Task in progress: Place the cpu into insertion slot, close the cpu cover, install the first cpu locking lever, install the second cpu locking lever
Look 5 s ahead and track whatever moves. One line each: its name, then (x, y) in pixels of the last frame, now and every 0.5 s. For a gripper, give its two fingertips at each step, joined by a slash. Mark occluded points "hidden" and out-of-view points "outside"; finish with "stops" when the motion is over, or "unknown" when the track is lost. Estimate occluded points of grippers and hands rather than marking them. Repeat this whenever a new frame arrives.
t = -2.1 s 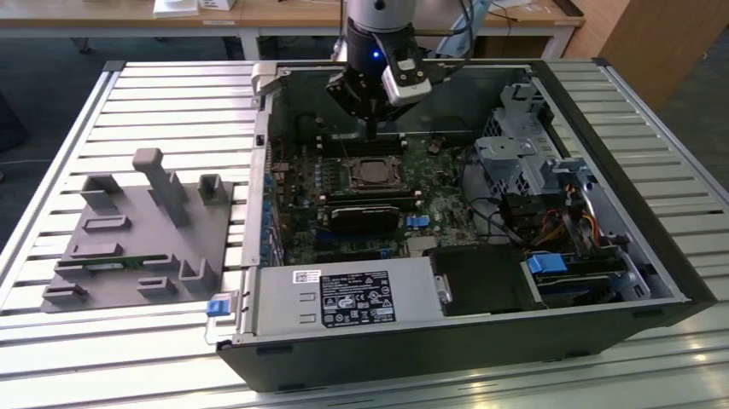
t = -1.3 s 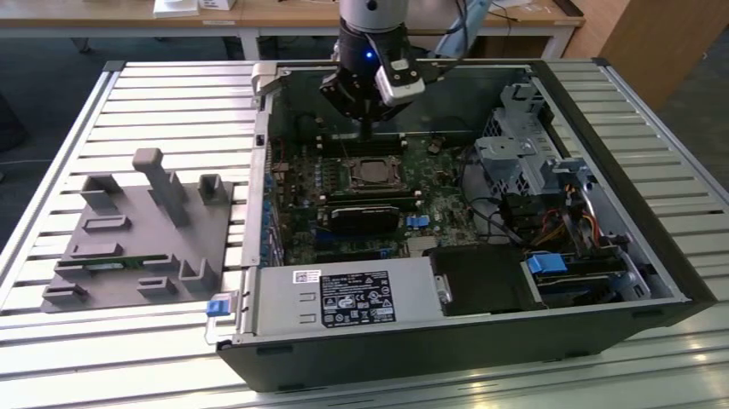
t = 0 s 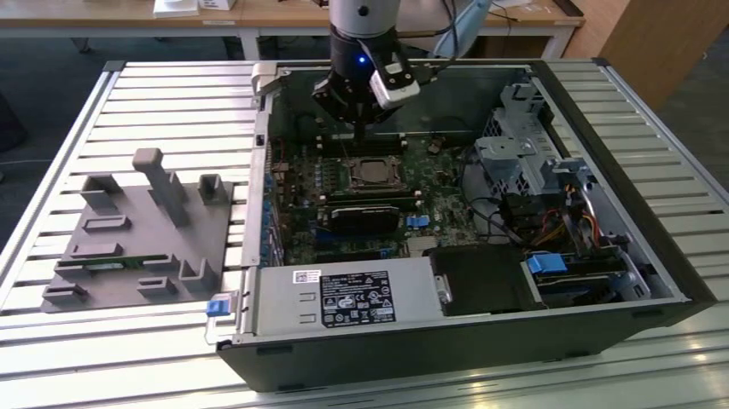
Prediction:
gripper: (359, 146)/(359, 146) (351, 148)/(351, 148) (342, 148)/(342, 148) (340, 149)/(340, 149) (341, 150)/(340, 150) (339, 150)/(339, 150) (335, 149)/(335, 149) (332, 147)/(332, 147) (330, 143)/(330, 143) (333, 142)/(333, 142) (343, 141)/(343, 141)

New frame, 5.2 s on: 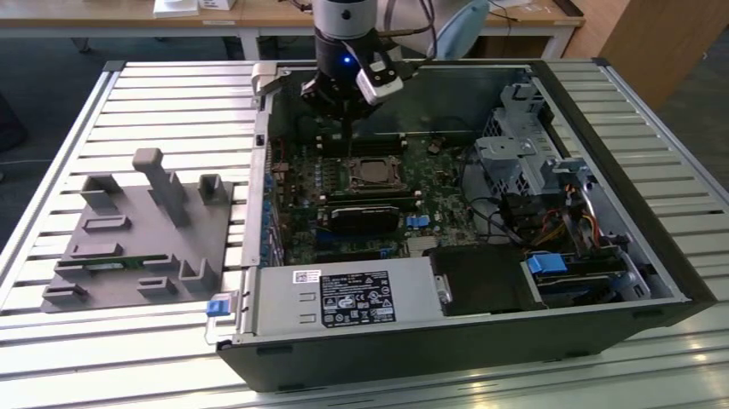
metal cpu locking lever: (351, 145) (357, 147) (363, 149) (368, 150) stops
gripper: (348, 141)/(347, 141) (357, 141)/(357, 141) (357, 141)/(357, 141) (362, 144)/(361, 144) (365, 146)/(365, 146) (365, 148)/(365, 148) (366, 148)/(366, 148) (368, 148)/(368, 148) (372, 147)/(371, 147) (374, 148)/(374, 148) (377, 149)/(377, 149)

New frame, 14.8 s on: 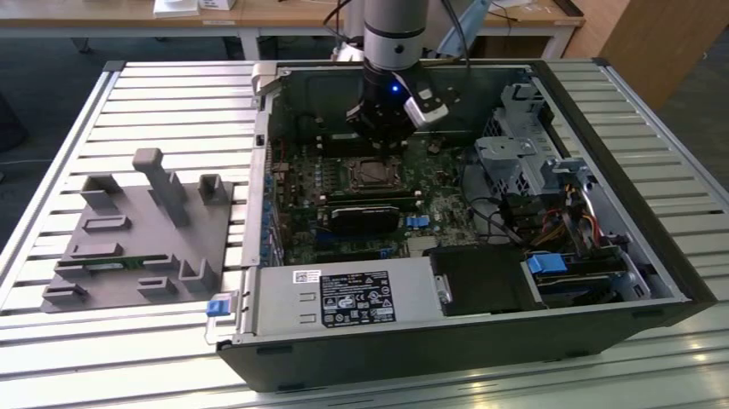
gripper: (383, 161)/(383, 161) (384, 165)/(383, 165) (384, 166)/(384, 166) (385, 160)/(385, 160) (385, 161)/(385, 161) (386, 165)/(385, 165) (387, 171)/(387, 171) (388, 174)/(388, 174) (388, 170)/(388, 170) (388, 174)/(388, 174) (389, 178)/(389, 178)

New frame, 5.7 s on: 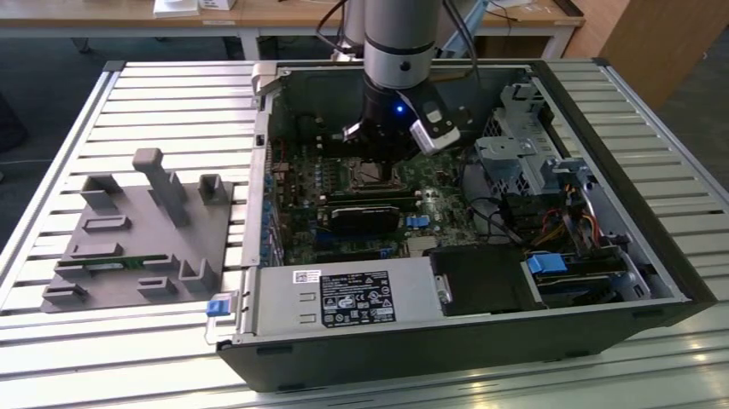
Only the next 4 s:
gripper: (383, 182)/(383, 182) (382, 184)/(381, 184) (377, 185)/(376, 185) (370, 186)/(369, 186) (367, 189)/(367, 189) (366, 187)/(366, 187) (364, 190)/(363, 191) stops

